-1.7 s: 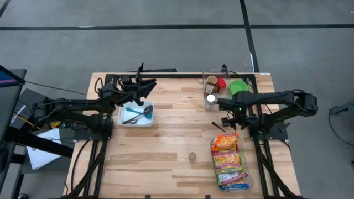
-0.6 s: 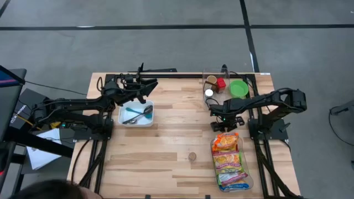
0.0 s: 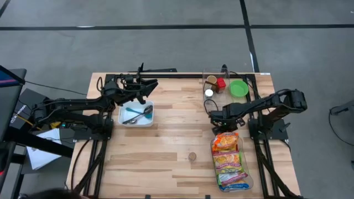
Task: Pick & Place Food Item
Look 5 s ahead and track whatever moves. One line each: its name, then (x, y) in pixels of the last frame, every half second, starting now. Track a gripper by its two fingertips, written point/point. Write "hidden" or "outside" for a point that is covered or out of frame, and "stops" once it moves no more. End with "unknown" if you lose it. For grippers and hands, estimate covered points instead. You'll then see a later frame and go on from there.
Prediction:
dark spoon: (222, 129) (222, 129) (222, 129) (221, 129) (219, 128) hidden hidden (212, 128) (212, 128) (211, 128) (209, 129)
robot's right gripper: (224, 134)/(228, 133) (221, 135)/(221, 135) (217, 130)/(217, 130) (219, 134)/(221, 133) (225, 139)/(229, 136) (225, 141)/(229, 140) (227, 139)/(228, 139) (223, 132)/(223, 132) (222, 134)/(222, 134) (217, 132)/(217, 132) (213, 131)/(213, 131)

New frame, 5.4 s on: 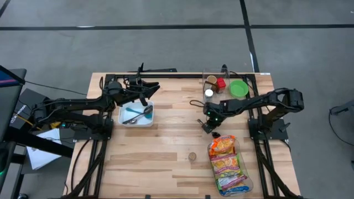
dark spoon: (209, 129) (209, 129) (209, 129) (209, 129) (209, 129) (206, 127) (193, 118) (184, 100) (180, 92) stops
robot's left gripper: (159, 83)/(160, 86) (159, 84)/(160, 86) (160, 84)/(160, 87) (160, 84)/(160, 87) (159, 84)/(160, 87) (159, 84)/(160, 87) (159, 83)/(160, 86) (160, 90)/(161, 92) (163, 86)/(164, 85) (170, 82)/(172, 82) (173, 81)/(174, 81)
robot's right gripper: (208, 127)/(208, 127) (206, 129)/(206, 129) (207, 130)/(209, 129) (208, 129)/(210, 128) (210, 133)/(212, 131) (206, 129)/(206, 129) (193, 121)/(193, 121) (184, 99)/(184, 99) (180, 92)/(180, 92) stops

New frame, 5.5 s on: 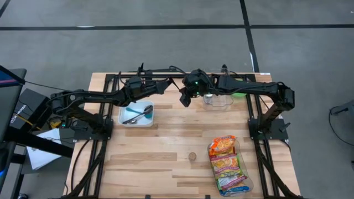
dark spoon: (181, 91) (180, 91) (179, 91) (175, 95) (170, 100) (159, 107) (142, 113) (135, 116) (132, 117) stops
robot's left gripper: (173, 81)/(173, 81) (172, 79)/(172, 79) (172, 78)/(172, 78) (172, 78)/(172, 78) (173, 86)/(173, 86) (156, 93)/(156, 93) (147, 100)/(147, 100) (145, 107)/(145, 107) (144, 110)/(144, 110) (144, 108)/(144, 109) (146, 108)/(146, 108)
robot's right gripper: (180, 91)/(180, 91) (178, 90)/(178, 90) (174, 91)/(177, 87) (177, 89)/(181, 84) (183, 81)/(187, 76) (186, 83)/(190, 78) stops

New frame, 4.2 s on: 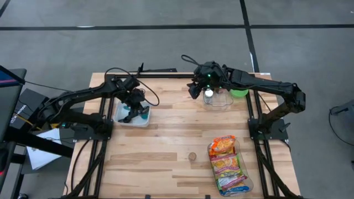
robot's left gripper: (143, 110)/(143, 110) (144, 108)/(144, 110) (149, 109)/(149, 109) (153, 104)/(153, 104) (152, 101)/(152, 101) (158, 110)/(158, 110) (163, 114)/(163, 114) (144, 103)/(144, 103) (140, 104)/(140, 104) (145, 107)/(145, 107) (147, 108)/(147, 108)
robot's right gripper: (187, 85)/(192, 80) (187, 84)/(192, 80) (187, 85)/(192, 80) (189, 86)/(193, 82) (194, 90)/(199, 85) (203, 98)/(208, 94) (198, 125)/(201, 122) (192, 150)/(192, 150) (202, 151)/(202, 151) (207, 147)/(207, 147) (208, 132)/(208, 132)

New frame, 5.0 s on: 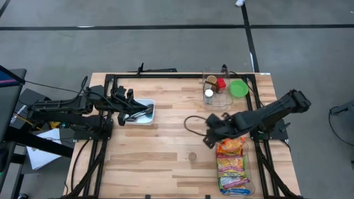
robot's left gripper: (147, 108)/(147, 108) (150, 109)/(150, 109) (152, 111)/(152, 111) (152, 111)/(152, 111) (152, 111)/(152, 111) (153, 112)/(152, 114) (166, 123)/(164, 131) (178, 134)/(176, 145) (182, 154)/(181, 163) (189, 152)/(189, 163) (192, 152)/(193, 163)
robot's right gripper: (208, 132)/(208, 132) (233, 131)/(233, 131) (243, 139)/(243, 139) (237, 144)/(237, 144) (236, 141)/(236, 141) (226, 123)/(228, 122) (225, 108)/(229, 103) (224, 103)/(229, 96) (226, 112)/(230, 104) (228, 119)/(231, 111) (228, 120)/(232, 112)

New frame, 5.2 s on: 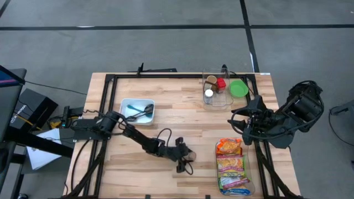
small jar with cork lid: (192, 157) (192, 156) (188, 137) (187, 134) (185, 130) (184, 129) (184, 129) (185, 128) (185, 128) (194, 117) (211, 103)
robot's left gripper: (192, 151)/(193, 160) (193, 153)/(193, 160) (189, 135)/(189, 142) (187, 130)/(188, 138) (187, 127)/(187, 135) (186, 125)/(187, 133) (186, 124)/(187, 132) (187, 124)/(187, 132) (187, 124)/(188, 133) (179, 125)/(181, 136) (174, 128)/(175, 137)
robot's right gripper: (228, 120)/(232, 112) (229, 122)/(232, 113) (214, 136)/(216, 126) (188, 136)/(189, 124) (185, 133)/(185, 122) (182, 133)/(182, 121) (181, 132)/(181, 121) (183, 132)/(182, 123) (183, 132)/(182, 125) (188, 123)/(189, 115) (211, 104)/(214, 98)

